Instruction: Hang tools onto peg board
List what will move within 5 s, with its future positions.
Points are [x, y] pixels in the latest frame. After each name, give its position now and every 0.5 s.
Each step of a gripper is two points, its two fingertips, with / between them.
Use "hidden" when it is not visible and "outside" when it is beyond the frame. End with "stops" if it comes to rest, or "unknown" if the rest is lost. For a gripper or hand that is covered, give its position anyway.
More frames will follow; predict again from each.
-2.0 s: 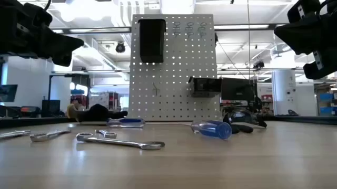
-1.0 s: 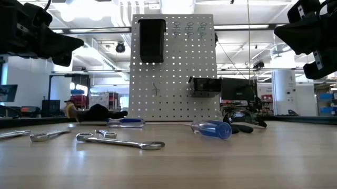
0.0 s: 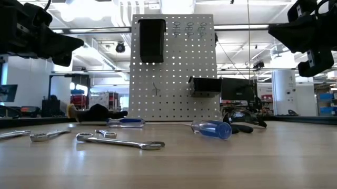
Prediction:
robot's left gripper: [82, 43]/[82, 43] [83, 42]/[83, 42] [83, 30]/[83, 30] [83, 29]/[83, 29] [83, 29]/[83, 29] [84, 28]/[84, 28] [84, 24]/[84, 24] [94, 19]/[94, 19] [131, 35]/[131, 35] [138, 78]/[137, 75] [115, 87]/[114, 86]
robot's right gripper: [269, 30]/[269, 30] [269, 31]/[269, 31] [269, 32]/[269, 32] [270, 34]/[270, 34] [270, 25]/[270, 25] [268, 25]/[268, 25] outside outside [255, 57]/[255, 57] [255, 87]/[256, 94] [236, 90]/[239, 93]

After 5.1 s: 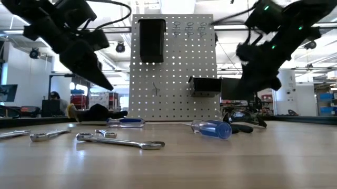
safety glasses: [243, 117] [238, 117] [237, 117] [237, 116] [231, 101] [210, 50] [195, 21] [197, 18] [198, 15] stops
robot's left gripper: [111, 89]/[110, 88] [110, 76]/[109, 74] [112, 78]/[111, 76] [117, 74]/[115, 73] [116, 77]/[115, 76] [136, 26]/[132, 18] [157, 17]/[157, 9] [181, 17]/[180, 8] outside [186, 2]/outside outside
robot's right gripper: [236, 98]/[240, 100] [228, 104]/[234, 108] [221, 108]/[229, 112] [225, 110]/[228, 112] [226, 101]/[226, 102] [207, 34]/[207, 34] [193, 18]/[193, 18] [192, 22]/[192, 22] [203, 16]/[203, 16] [203, 13]/[203, 13] [200, 11]/[200, 11]

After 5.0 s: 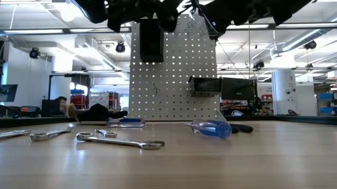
safety glasses: [199, 13] [193, 13] [180, 10] [154, 2] [155, 5] [156, 8] [156, 14] [154, 25] [153, 29] [153, 32] [152, 34]
robot's left gripper: outside outside outside outside outside outside [156, 2]/[156, 2] [154, 7]/[154, 6] [150, 8]/[151, 6] [151, 11]/[152, 9] [150, 11]/[153, 4]
robot's right gripper: [200, 11]/[200, 11] [200, 15]/[200, 15] [202, 16]/[200, 20] [210, 27]/[209, 33] [208, 42]/[208, 47] [213, 51]/[213, 56] [214, 52]/[214, 56] [214, 50]/[214, 55] [214, 50]/[214, 55] [214, 50]/[214, 55] [216, 54]/[216, 58]

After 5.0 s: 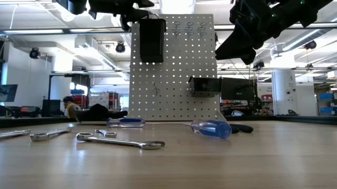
robot's left gripper: [150, 11]/[153, 4] [150, 14]/[154, 7] [153, 18]/[156, 11] [149, 15]/[154, 4] [146, 20]/[152, 9] [145, 13]/[150, 2] [143, 10]/[148, 0] [128, 12]/[132, 0] [124, 54]/[126, 40] [122, 77]/[125, 65] [125, 63]/[126, 49]
robot's right gripper: [216, 54]/[216, 58] [216, 53]/[216, 58] [217, 53]/[217, 57] [218, 55]/[218, 60] [218, 55]/[218, 59] [218, 54]/[218, 59] [218, 54]/[218, 59] [218, 55]/[218, 60] [220, 61]/[221, 65] [220, 71]/[221, 75] [221, 89]/[223, 93]

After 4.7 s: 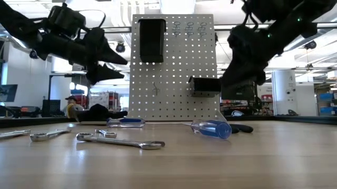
robot's left gripper: [124, 75]/[127, 63] [120, 56]/[121, 41] [115, 69]/[117, 57] [125, 85]/[127, 81] [123, 104]/[122, 107] [116, 100]/[117, 100] [114, 104]/[112, 103] [125, 105]/[124, 105] [127, 126]/[124, 130] [128, 128]/[127, 129] [125, 134]/[125, 135]
robot's right gripper: [220, 83]/[223, 87] [209, 72]/[211, 77] [188, 69]/[189, 73] [174, 71]/[176, 74] [183, 77]/[184, 79] [188, 83]/[188, 85] [188, 83]/[189, 86] [189, 83]/[190, 86] [193, 87]/[194, 91] stops

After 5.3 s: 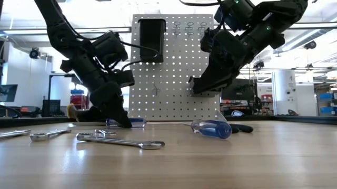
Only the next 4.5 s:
blue-handled screwdriver: [112, 123] [131, 87] [142, 75] [153, 63] [161, 55] [163, 53] [163, 54] [165, 54] [174, 51] [206, 37]
robot's left gripper: [126, 134]/[126, 134] [152, 81]/[152, 79] [149, 64]/[149, 60] [160, 53]/[159, 48] [176, 43]/[175, 38] [177, 37]/[176, 31] [177, 38]/[176, 32] [178, 46]/[177, 37] [173, 51]/[171, 42] [140, 56]/[137, 48]
robot's right gripper: [194, 89]/[195, 91] [196, 67]/[195, 69] [200, 50]/[199, 53] [190, 33]/[188, 39] [177, 19]/[177, 33] [170, 19]/[170, 30] [170, 22]/[170, 26] [170, 24]/[170, 29] [180, 23]/[180, 27] [205, 14]/[205, 18]

